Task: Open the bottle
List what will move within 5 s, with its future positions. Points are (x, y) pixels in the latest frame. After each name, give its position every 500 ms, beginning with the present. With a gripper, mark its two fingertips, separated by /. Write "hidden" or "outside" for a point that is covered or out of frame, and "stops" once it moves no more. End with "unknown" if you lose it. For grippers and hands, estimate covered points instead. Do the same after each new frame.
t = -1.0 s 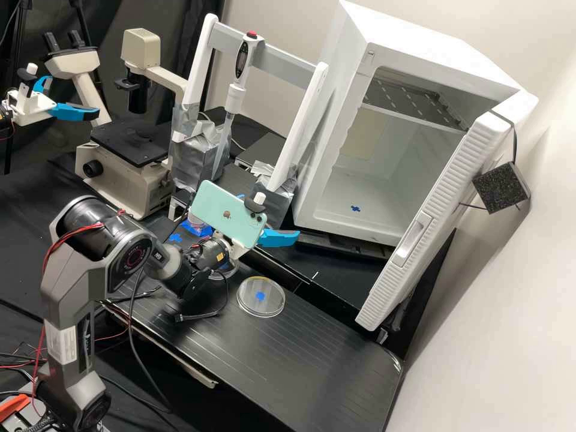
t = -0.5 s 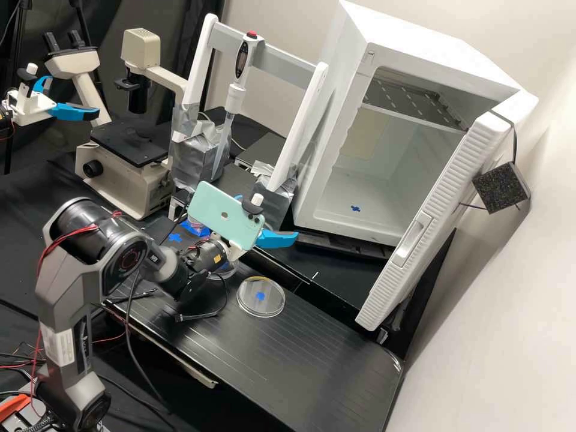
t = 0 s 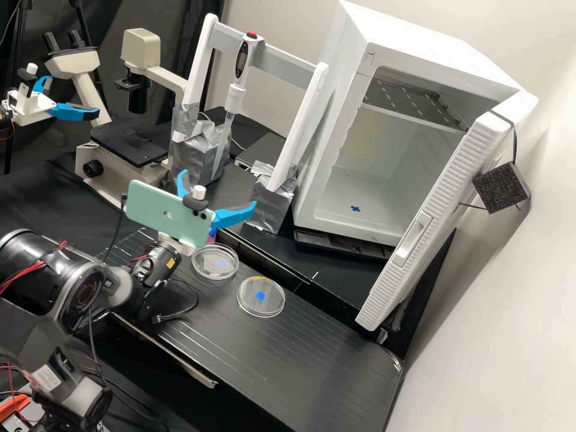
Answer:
blue bottle cap: hidden (196, 219) hidden hidden hidden (196, 219) (196, 217) (195, 215) (197, 201) (189, 214) (174, 230)
robot's right gripper: (252, 204)/(184, 172) (234, 209)/(167, 187) (220, 198)/(211, 195) (217, 199)/(207, 196) (215, 199)/(205, 195) (212, 200)/(203, 197) (210, 200)/(201, 197) (210, 199)/(201, 196) (212, 187)/(202, 184) (204, 202)/(194, 199) (182, 218)/(172, 215)

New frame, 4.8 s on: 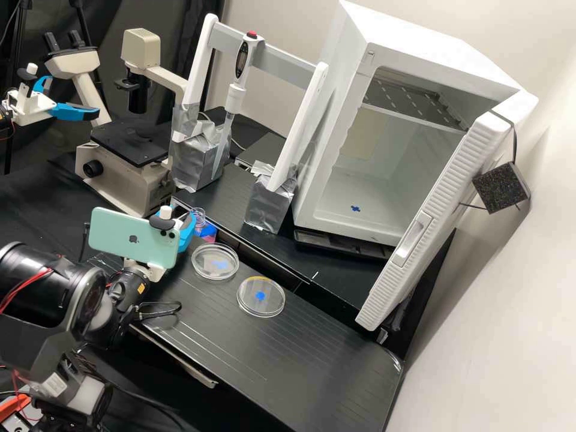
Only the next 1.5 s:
robot's right gripper: (187, 215)/(176, 211) (214, 234)/(143, 210) (208, 226)/(136, 204) (240, 219)/(167, 185)

